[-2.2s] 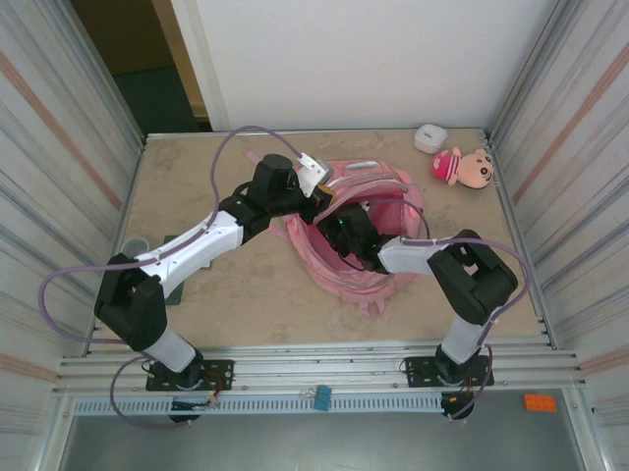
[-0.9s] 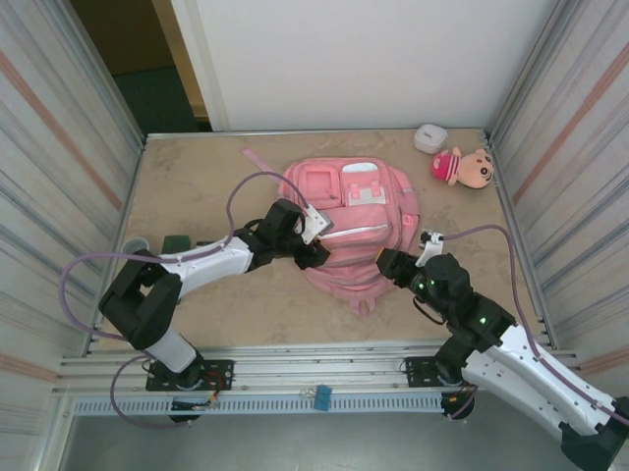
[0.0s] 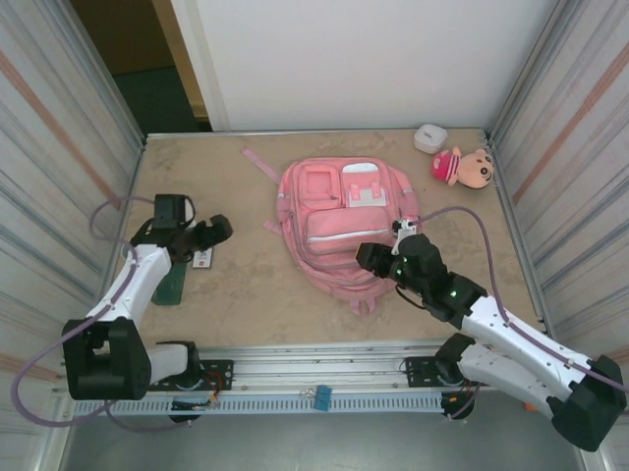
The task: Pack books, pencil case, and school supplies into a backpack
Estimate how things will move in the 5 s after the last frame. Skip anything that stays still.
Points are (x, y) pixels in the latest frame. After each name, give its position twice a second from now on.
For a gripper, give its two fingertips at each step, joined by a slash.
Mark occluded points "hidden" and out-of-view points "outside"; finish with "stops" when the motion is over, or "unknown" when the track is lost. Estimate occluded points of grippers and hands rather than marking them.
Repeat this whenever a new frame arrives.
dark green pencil case: (172, 270) (172, 270) (198, 264) (217, 264) (219, 264) (218, 264) (217, 264) (218, 261) (235, 240) (262, 220) (270, 232)
small black and white box: (203, 255) (203, 255) (222, 252) (240, 250) (244, 249) (244, 249) (244, 249) (244, 249) (244, 249) hidden hidden
robot's left gripper: (199, 242)/(228, 228) (177, 256)/(203, 235) (199, 250)/(225, 231) (219, 250)/(247, 233) (198, 273)/(230, 259) (207, 279)/(236, 271) (206, 280)/(233, 272) (208, 280)/(231, 273) (223, 247)/(246, 247) (249, 238)/(263, 258) (259, 246)/(269, 269)
robot's right gripper: (360, 246)/(373, 248) (349, 244)/(363, 246) (348, 244)/(361, 246) (348, 244)/(361, 246) (347, 243)/(361, 245) (346, 242)/(359, 244) (345, 242)/(359, 243) (344, 239)/(357, 241) (335, 238)/(349, 240) (328, 229)/(341, 231) (311, 224)/(323, 226)

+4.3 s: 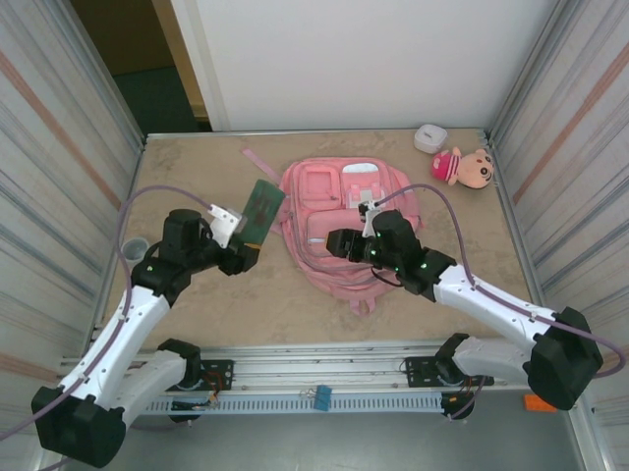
pink backpack: (349, 228) (349, 228) (349, 228) (349, 228) (349, 228) (349, 228) (349, 228) (349, 228) (340, 235) (333, 228) (332, 226)
dark green pencil case: (258, 215) (266, 227) (274, 239) (280, 245) (281, 243) (358, 216) (402, 222) (407, 231) (421, 225) (407, 244) (381, 231)
robot's left gripper: (240, 233)/(259, 247) (257, 244)/(268, 266) (263, 246)/(272, 270) (264, 245)/(273, 268) (264, 241)/(273, 265) (285, 234)/(293, 262) (327, 235)/(330, 261) (330, 245)/(331, 254) (316, 231)/(316, 232) (310, 211)/(310, 212) (315, 209)/(316, 209)
robot's right gripper: (328, 236)/(341, 237) (319, 223)/(331, 224) (302, 229)/(313, 231) (299, 235)/(306, 237) (302, 233)/(308, 234) (377, 213)/(382, 217) (423, 221)/(427, 227) (425, 230)/(430, 236) (441, 226)/(447, 231) (429, 243)/(434, 248) (398, 236)/(401, 242)

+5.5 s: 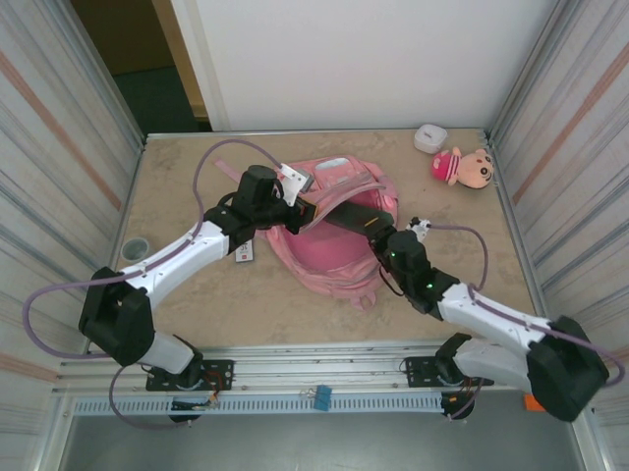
dark green pencil case: (358, 218) (336, 202) (326, 203) (326, 205) hidden hidden hidden hidden hidden hidden hidden
robot's left gripper: (318, 206)/(318, 206) (321, 201)/(321, 201) (321, 197)/(322, 197) (320, 198)/(320, 198) (328, 233)/(328, 234) (300, 216)/(315, 226) (268, 221)/(286, 226) stops
robot's right gripper: (373, 222)/(376, 228) (348, 207)/(352, 214) (333, 206)/(339, 219) (348, 223)/(360, 242) (368, 228)/(391, 233) (343, 258)/(356, 237) (340, 271)/(343, 247) (347, 265)/(345, 241) (351, 258)/(350, 233) (361, 255)/(359, 230) (359, 256)/(356, 231)

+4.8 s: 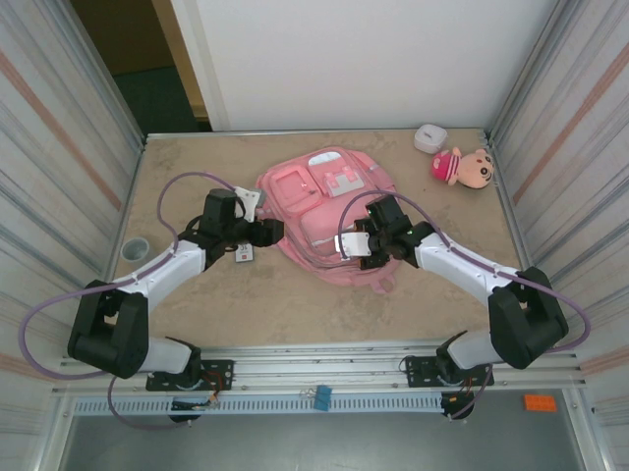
pink backpack: (331, 216) (331, 216) (334, 219) (336, 222) stops
robot's left gripper: (267, 221)/(285, 225) (267, 222)/(285, 226) (266, 222)/(284, 226) (264, 216)/(278, 221) (275, 212)/(281, 226) (282, 229)/(283, 244) (285, 222)/(287, 236) (289, 230)/(289, 234) (289, 234)/(289, 235) (291, 241)/(291, 241) (306, 258)/(306, 258)
robot's right gripper: (360, 256)/(357, 230) (356, 259)/(351, 234) (349, 244)/(349, 243) (356, 231)/(356, 229) (357, 234)/(357, 232) (357, 234)/(357, 232) (358, 235)/(358, 233) (358, 235)/(358, 233) (357, 234)/(357, 232) (352, 234)/(352, 233) (347, 243)/(352, 229)

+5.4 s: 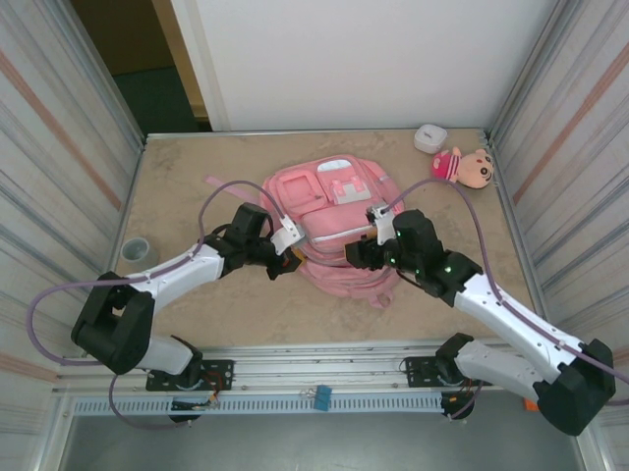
robot's left gripper: (305, 260)/(305, 260) (306, 259)/(306, 259) (306, 261)/(306, 261) (315, 270)/(315, 270) (329, 272)/(332, 278) (321, 247)/(326, 275) (327, 256)/(328, 267) (330, 260)/(330, 262) (330, 260)/(330, 262) (330, 258)/(330, 261) (330, 254)/(331, 259)
robot's right gripper: (346, 244)/(362, 237) (355, 258)/(367, 270) (351, 249)/(357, 258) (348, 251)/(349, 252) (341, 247)/(342, 248) (357, 247)/(358, 247) (357, 250)/(358, 250) (360, 262)/(370, 263) (349, 277)/(361, 277) (355, 271)/(356, 270) (370, 263)/(370, 263)

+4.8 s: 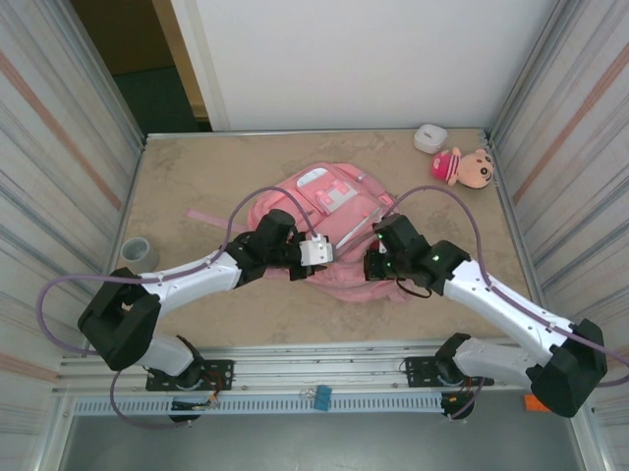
pink backpack: (329, 232) (333, 232) (339, 231) (346, 231) (346, 232) (346, 233) (345, 233) (331, 231) stops
robot's left gripper: (331, 256)/(331, 259) (316, 235)/(325, 254) (281, 237)/(298, 239) (295, 206)/(310, 205) (278, 226)/(291, 218) (291, 249)/(297, 240) (299, 249)/(300, 248) (277, 242)/(277, 242) (268, 230)/(282, 224) (310, 234)/(317, 257) (334, 250)/(333, 271)
robot's right gripper: (369, 262)/(370, 262) (370, 271)/(370, 271) (354, 281)/(354, 281) (323, 277)/(323, 277) (315, 274)/(316, 274) (315, 274)/(315, 274) (316, 274)/(316, 274) (351, 265)/(352, 265) stops

